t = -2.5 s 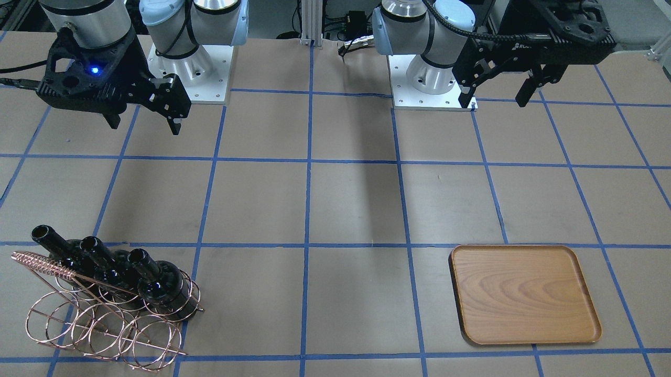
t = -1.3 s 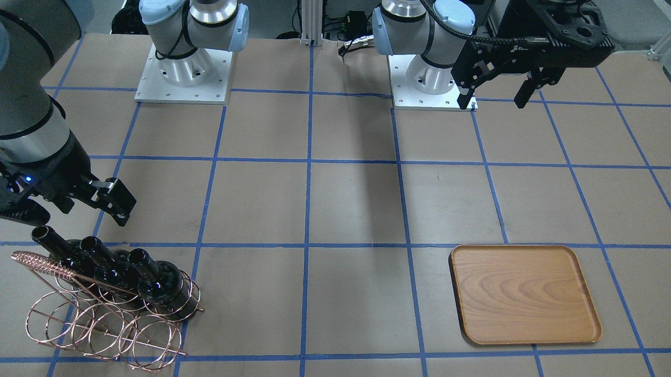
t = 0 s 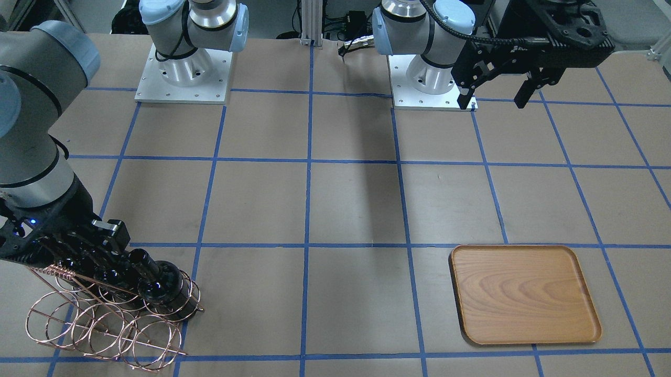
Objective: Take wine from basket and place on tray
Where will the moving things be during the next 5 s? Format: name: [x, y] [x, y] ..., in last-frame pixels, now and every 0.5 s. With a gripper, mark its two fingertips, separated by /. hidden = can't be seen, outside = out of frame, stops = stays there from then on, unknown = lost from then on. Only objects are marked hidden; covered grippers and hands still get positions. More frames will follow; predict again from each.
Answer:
dark wine bottle: [115, 270] [115, 270] [112, 268] [107, 256] [104, 199] [221, 170] [264, 174] [299, 181] [334, 188] [342, 190] [342, 190]
robot's right gripper: [121, 256]/[82, 248] [116, 257]/[90, 251] [109, 257]/[91, 253] [86, 245]/[66, 241] [84, 162]/[61, 158] [216, 133]/[196, 129] [320, 143]/[303, 141] [345, 153]/[329, 150] [351, 166]/[335, 163] [363, 170]/[334, 166] [306, 175]/[255, 175]

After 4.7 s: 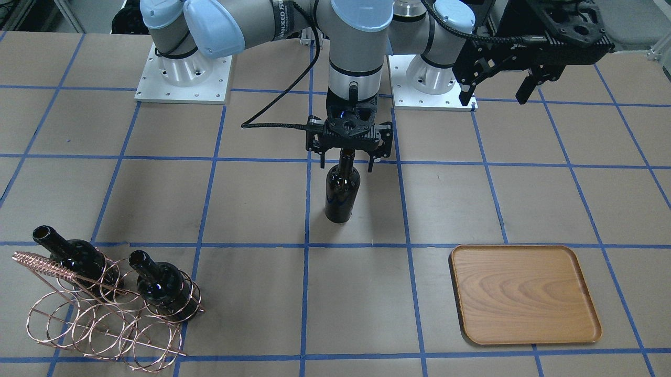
dark wine bottle: [342, 190] [342, 190] [342, 190] [342, 190] [342, 190] [342, 190] [342, 190] [342, 190] [344, 191] [350, 197] [356, 202]
robot's left gripper: [517, 101]/[465, 103] [505, 104]/[454, 105] [439, 121]/[389, 120] [387, 137]/[339, 133] [379, 151]/[333, 147] [376, 155]/[333, 152] [374, 161]/[332, 157] [367, 166]/[335, 163] [361, 165]/[337, 163] [356, 165]/[337, 163] [355, 166]/[340, 165]
robot's right gripper: [363, 168]/[322, 165] [257, 171]/[202, 173] [196, 108]/[136, 109] [195, 104]/[138, 105] [196, 104]/[140, 104] [195, 105]/[138, 105] [190, 106]/[133, 105] [176, 107]/[119, 105] stops

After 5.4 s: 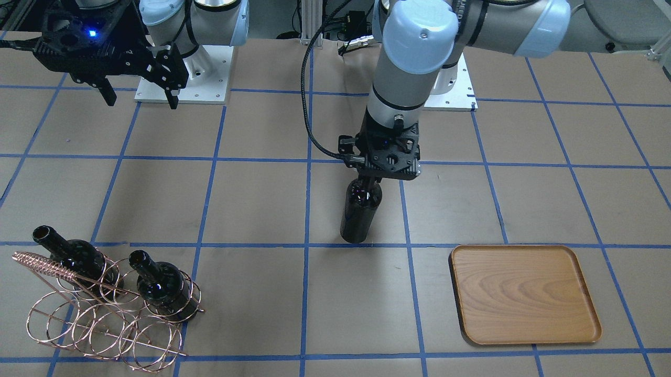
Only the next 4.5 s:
dark wine bottle: [361, 206] [454, 241] [525, 267] [546, 268] [555, 272] [555, 277] stops
robot's left gripper: [378, 178]/[362, 176] [476, 222]/[459, 220] [570, 237]/[553, 236] [589, 240]/[573, 239] [591, 241]/[568, 240] [613, 232]/[564, 229] [604, 171]/[550, 170] [562, 132]/[507, 133] [479, 136]/[424, 138] [471, 137]/[416, 139]

